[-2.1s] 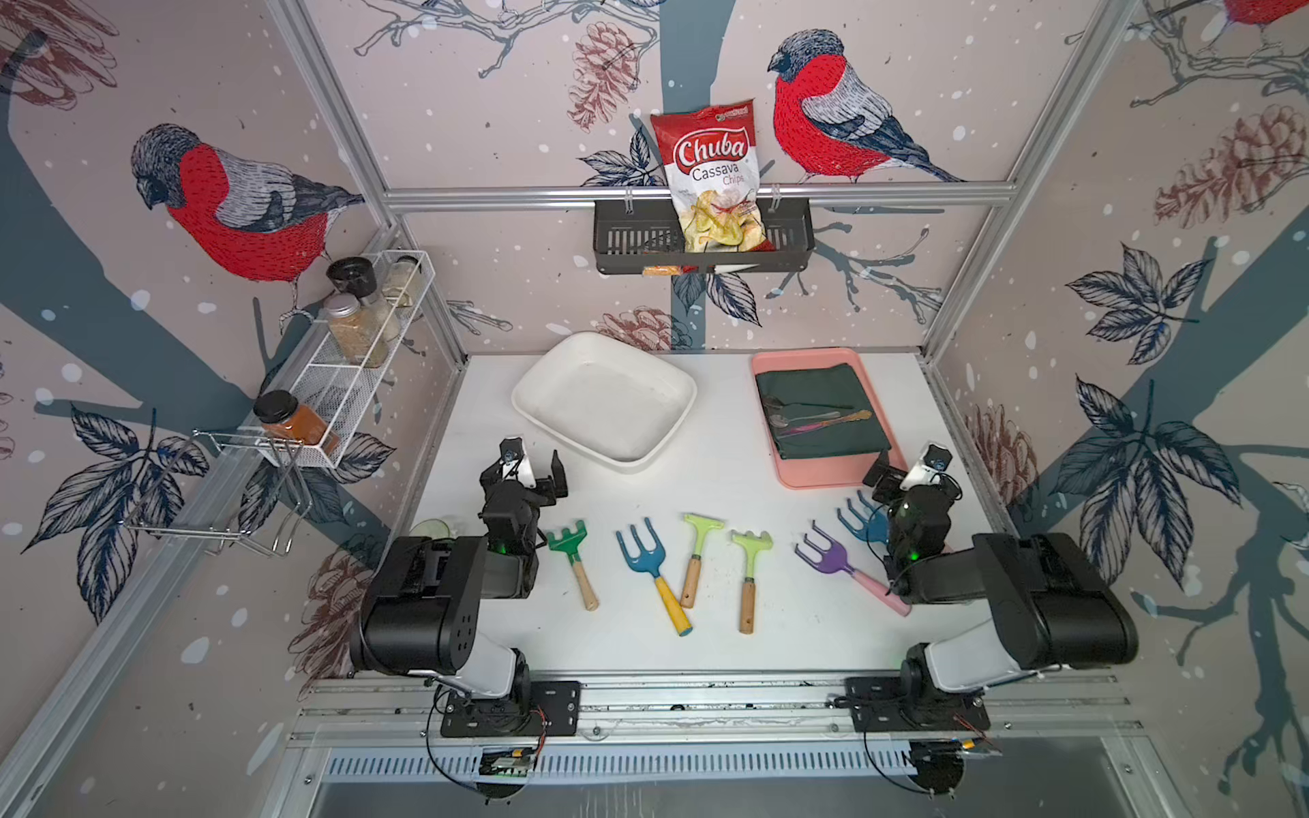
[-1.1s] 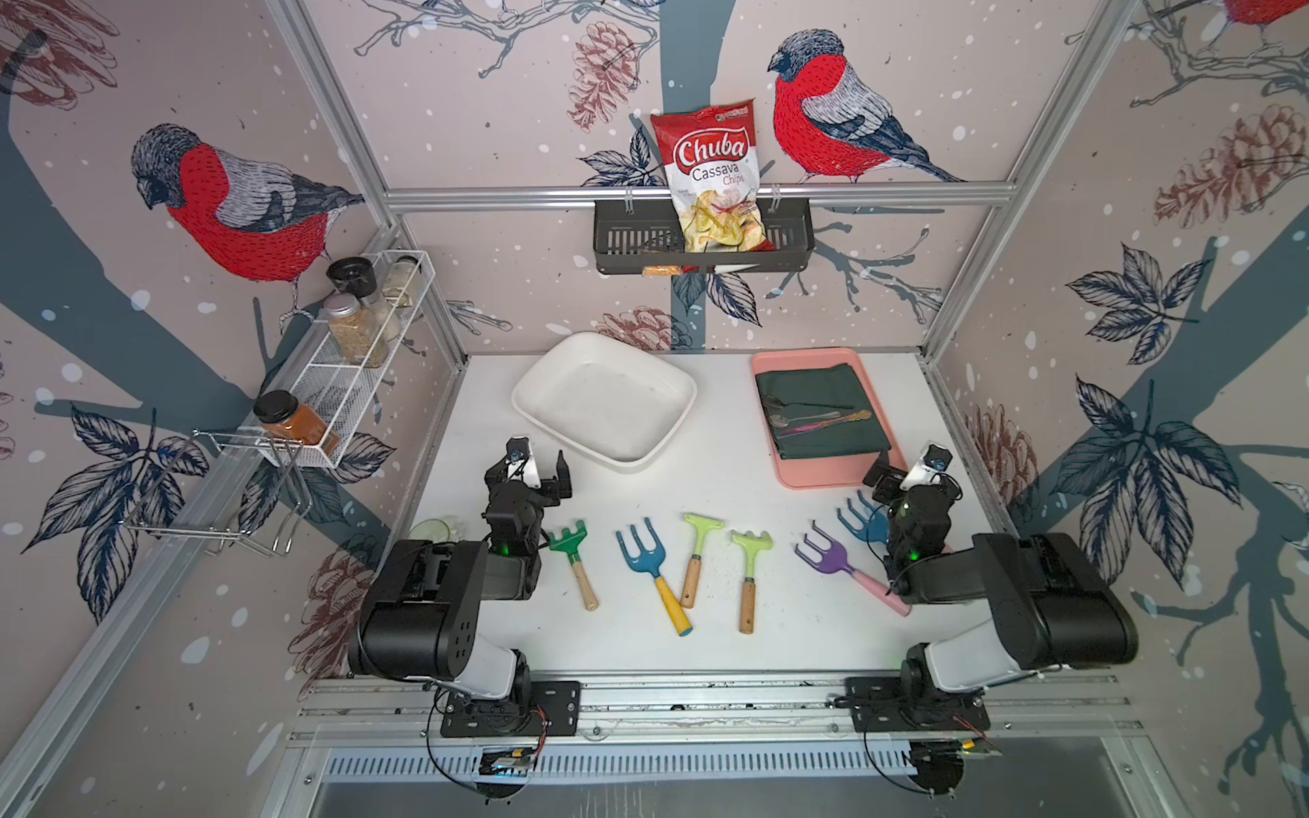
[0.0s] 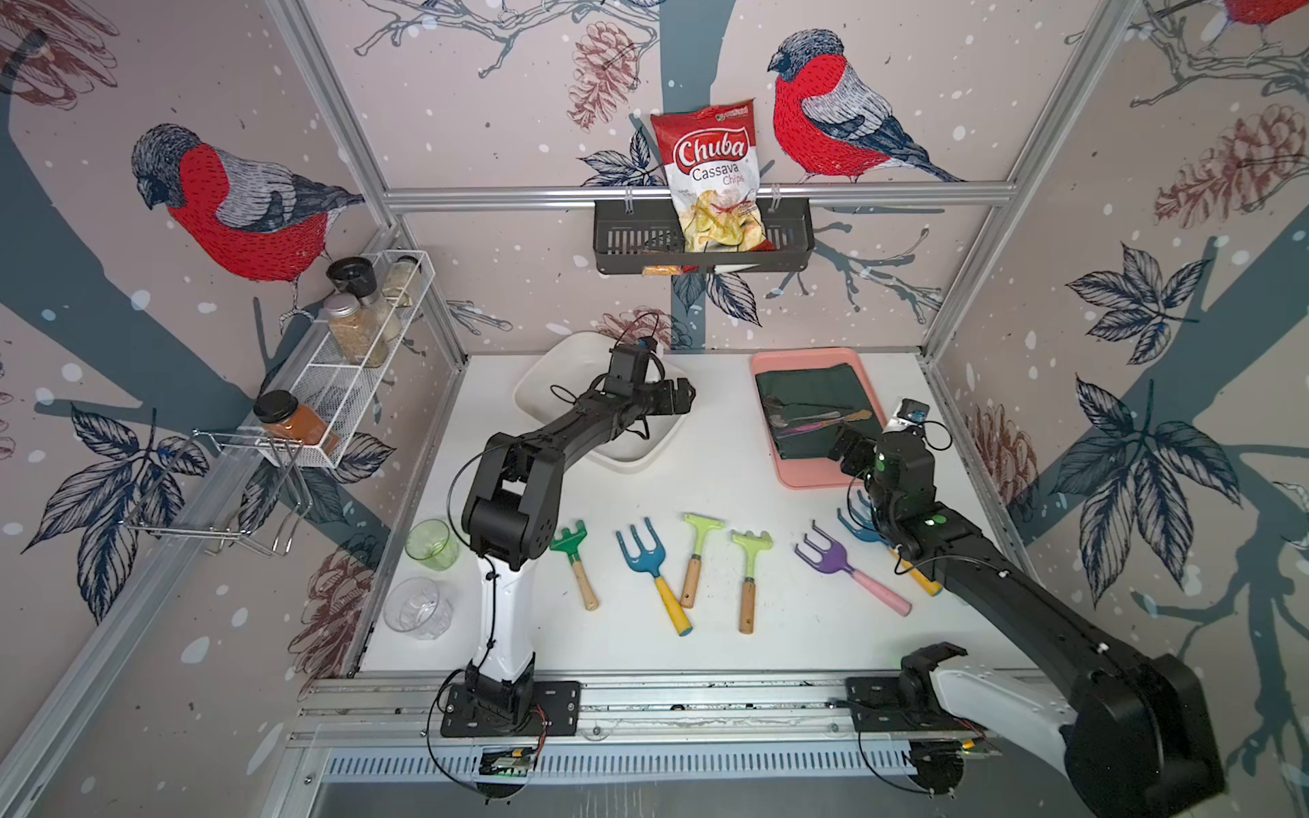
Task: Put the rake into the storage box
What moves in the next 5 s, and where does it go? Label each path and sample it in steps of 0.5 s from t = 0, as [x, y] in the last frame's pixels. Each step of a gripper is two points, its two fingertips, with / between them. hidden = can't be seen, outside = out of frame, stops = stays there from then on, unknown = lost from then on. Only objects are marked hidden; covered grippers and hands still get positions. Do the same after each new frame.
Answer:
white storage box: [603, 401] [621, 408] [653, 421] [672, 427] [675, 427] [675, 427] [678, 424] stops
robot's left gripper: [657, 394]/[695, 392] [705, 413]/[742, 415] [741, 468]/[780, 478] [722, 411]/[765, 419] [576, 421]/[617, 406] [582, 429]/[617, 411] [595, 400]/[627, 382] [619, 387]/[650, 371] [578, 371]/[615, 356] [591, 449]/[631, 436] [596, 469]/[636, 455]
robot's right gripper: [842, 423]/[893, 442] [854, 437]/[905, 459] [850, 445]/[900, 468] [828, 451]/[876, 471] [798, 416]/[845, 426] [785, 419]/[830, 426] [766, 440]/[810, 446] [759, 452]/[804, 457] [763, 459]/[810, 467] [725, 571]/[768, 576] [741, 588]/[768, 592]

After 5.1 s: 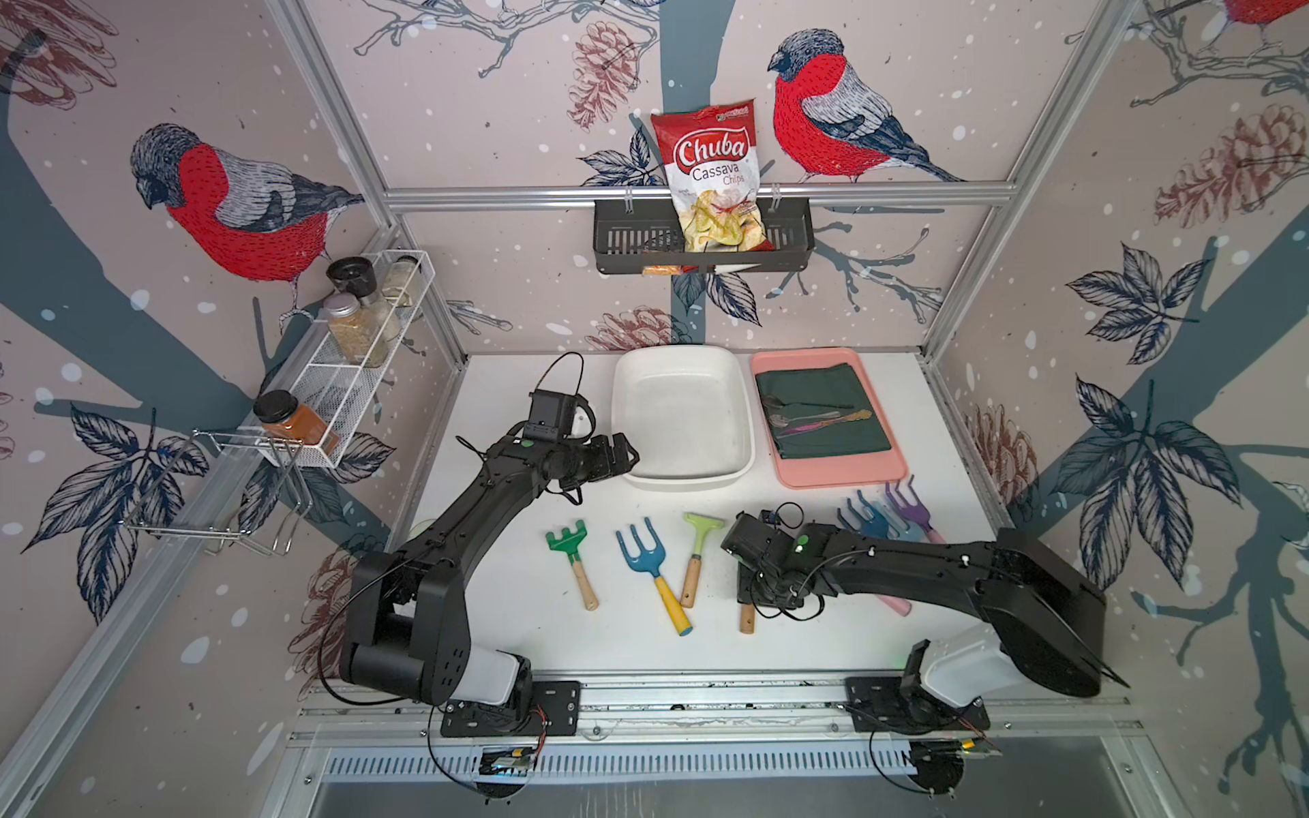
light green rake with wooden handle: [749, 579] [757, 582] [769, 544] [768, 510] [756, 499] [744, 487] [732, 451] [720, 416] [720, 415] [718, 422] [713, 427]
robot's left gripper: [597, 471]/[637, 458] [611, 484]/[651, 471] [657, 487]/[693, 480] [700, 481]/[726, 475] [730, 471]/[751, 467] [746, 464]/[754, 462] [732, 440]/[736, 438] [723, 396]/[727, 395] [724, 400]/[728, 399] [722, 410]/[726, 408] [713, 414]/[733, 405]
robot's right gripper: [741, 589]/[767, 593] [749, 594]/[762, 595] [764, 560]/[777, 561] [753, 510]/[765, 509] [738, 509]/[749, 508] [733, 498]/[744, 498] [734, 479]/[772, 479] [784, 451]/[823, 460] [797, 443]/[835, 455] stops

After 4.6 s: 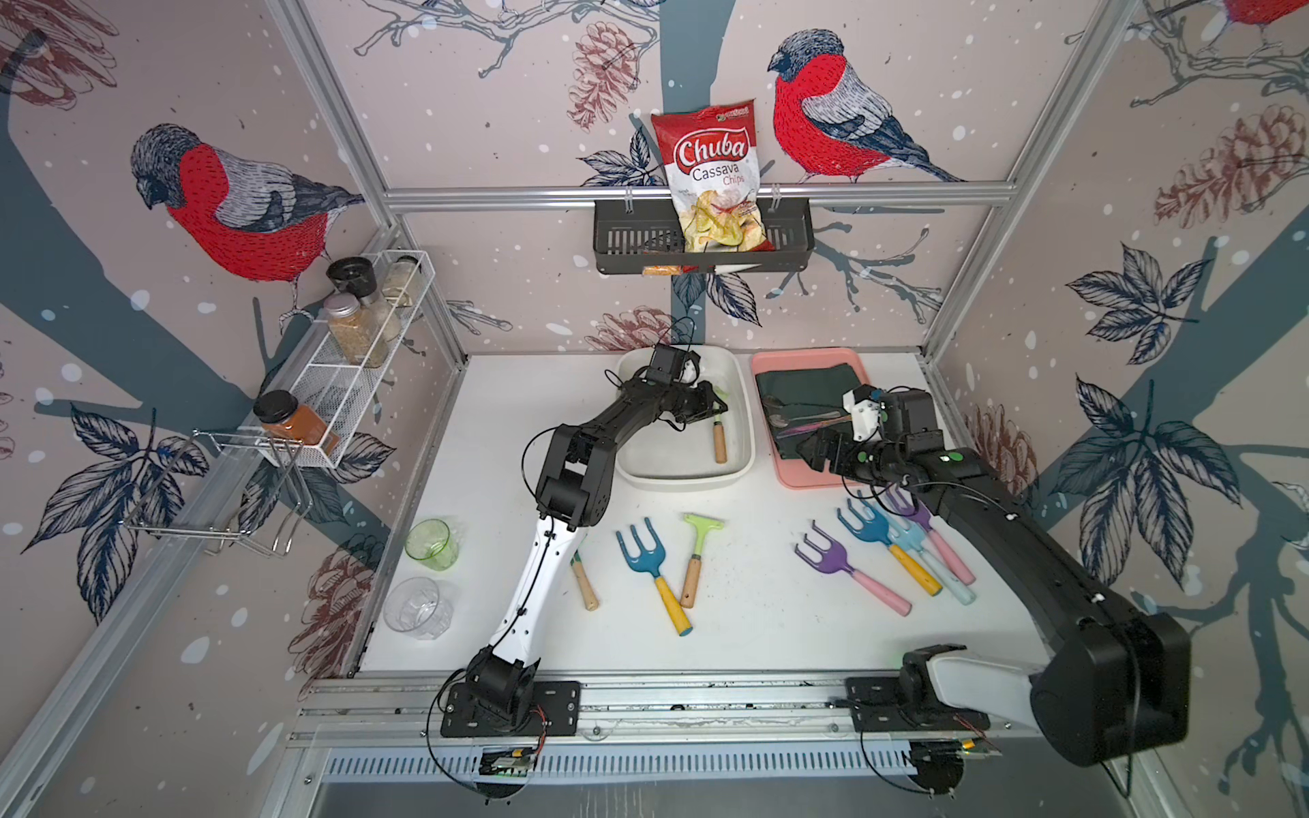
purple rake with pink handle: [851, 566] [851, 566] [851, 566] [851, 566] [851, 566] [843, 581] [838, 581] [826, 581] [801, 530] [765, 479] [745, 465]
robot's left gripper: [723, 409]/[727, 408] [710, 412]/[732, 404] [694, 418]/[721, 409] [684, 423]/[713, 414] [682, 427]/[711, 417] [679, 431]/[708, 422] [674, 434]/[703, 425] [670, 439]/[699, 428] [673, 439]/[702, 429] [697, 434]/[723, 423] [710, 442]/[729, 432]
robot's right gripper: [798, 448]/[835, 458] [798, 447]/[835, 458] [801, 461]/[840, 472] [824, 521]/[869, 541] [833, 537]/[876, 569] [810, 557]/[853, 584] [818, 576]/[853, 591] [818, 584]/[832, 588] [799, 555]/[810, 557] [753, 469]/[763, 469] [734, 469]/[744, 469]

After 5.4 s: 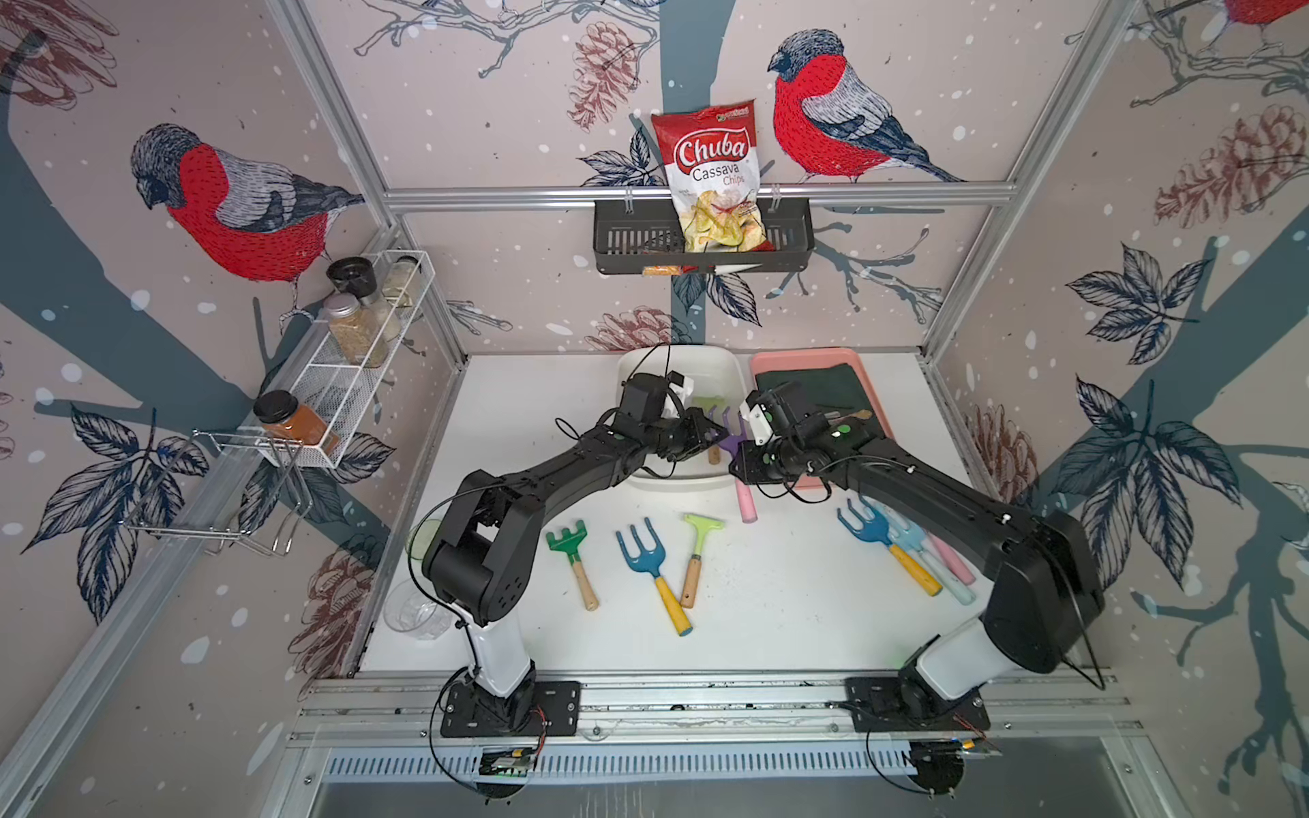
purple rake with pink handle: [738, 464] [718, 435] [696, 416] [686, 418] [681, 422] stops
robot's left gripper: [723, 435]/[726, 433] [717, 411]/[719, 410] [678, 380]/[680, 379] [674, 394]/[676, 393] [672, 398]/[674, 397] [669, 403]/[674, 399] [656, 406]/[679, 394] [650, 405]/[679, 392] [650, 411]/[681, 397] [643, 427]/[675, 413] [640, 430]/[673, 416]
robot's right gripper: [730, 469]/[740, 469] [735, 450]/[765, 452] [784, 442]/[811, 450] [792, 439]/[819, 447] [788, 443]/[814, 451] [788, 446]/[813, 454] [789, 447]/[815, 455] [764, 490]/[792, 497] [709, 543]/[740, 547] [678, 560]/[708, 560] [685, 571]/[704, 569]

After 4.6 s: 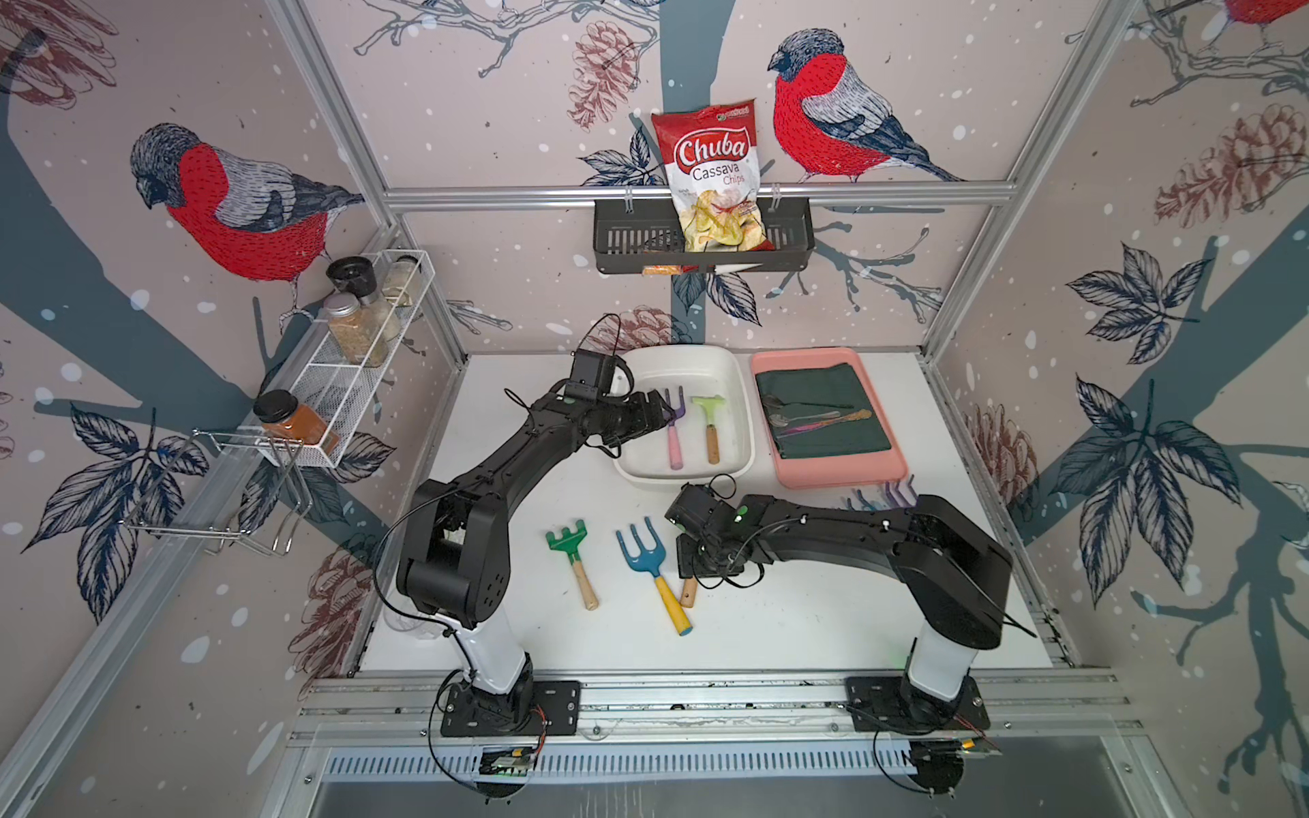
light green rake with wooden handle: [697, 556] [697, 560] [727, 532] [755, 502] [761, 481] [760, 475] [761, 473] [739, 442] [710, 423] [693, 426] [691, 435]
robot's left gripper: [642, 430]/[674, 416] [641, 429]/[673, 415] [652, 423]/[685, 409] [697, 422]/[727, 409] [718, 429]/[746, 419] [747, 441]/[763, 436] [761, 437]/[763, 437] [753, 418]/[755, 417] [705, 394]/[707, 394] [697, 404]/[699, 403] [693, 414]/[695, 413]
robot's right gripper: [679, 565]/[707, 564] [687, 572]/[703, 570] [718, 575]/[732, 574] [742, 507]/[755, 509] [748, 486]/[760, 487] [746, 480]/[758, 481] [747, 480]/[759, 481] [750, 466]/[782, 470] [801, 459]/[835, 470] stops

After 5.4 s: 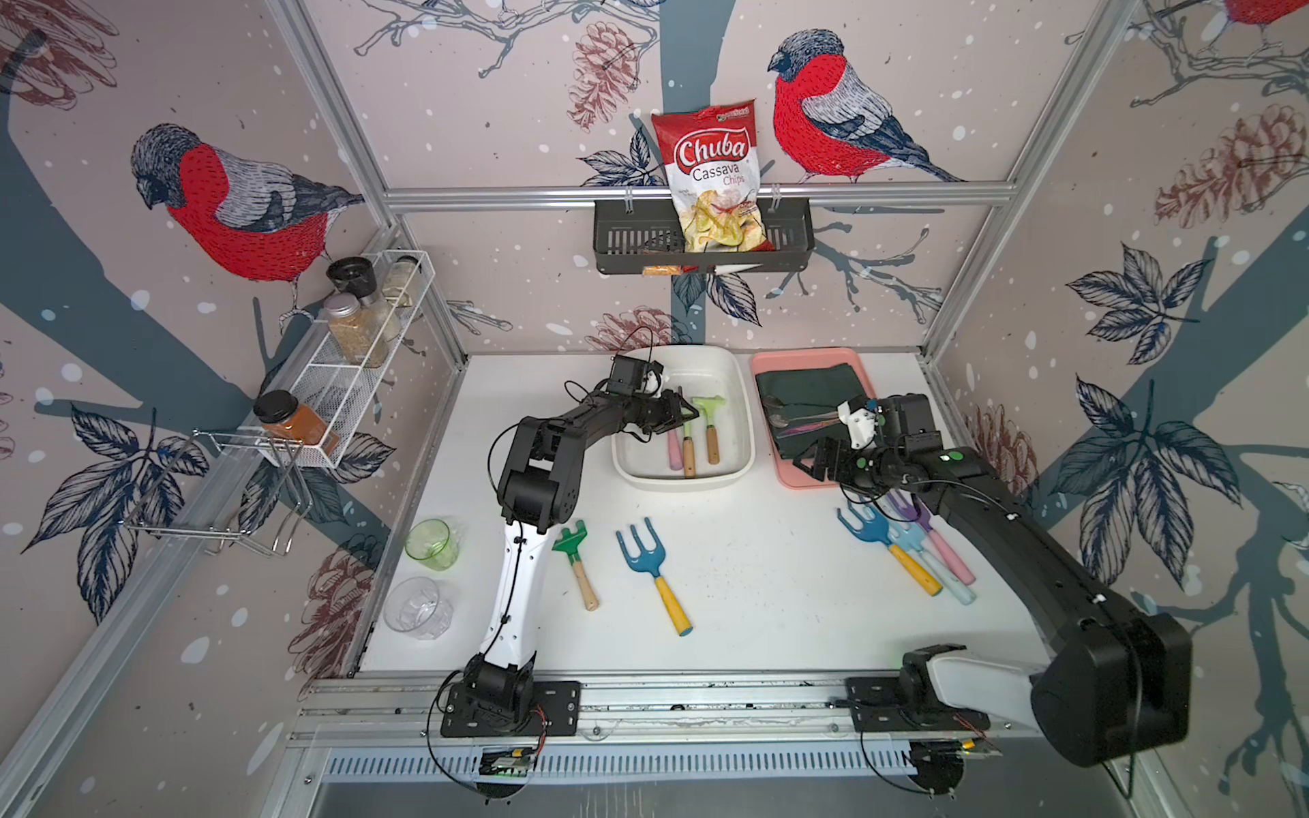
blue rake with yellow handle: [890, 544] [890, 544] [890, 544] [890, 544] [890, 544] [889, 545] [882, 548] [854, 546] [834, 537] [817, 517] [799, 494]
pale blue rake: [925, 552] [925, 552] [925, 552] [925, 552] [925, 552] [925, 552] [921, 555] [905, 564] [897, 561] stops
robot's left gripper: [687, 420]/[698, 414] [676, 424]/[698, 412] [671, 429]/[695, 415] [671, 426]/[695, 411] [672, 424]/[697, 409] [674, 424]/[698, 409] [674, 425]/[698, 411] [677, 426]/[701, 412] [675, 415]/[700, 401] [676, 422]/[702, 409] [723, 432]/[748, 422]
robot's right gripper: [795, 461]/[827, 473] [806, 472]/[842, 484] [829, 490]/[872, 506] [852, 511]/[901, 536] [857, 521]/[906, 548] [855, 524]/[905, 550] [845, 527]/[892, 551] [822, 543]/[861, 556] [826, 549]/[838, 551] [822, 543]/[833, 546] [799, 507]/[809, 510]

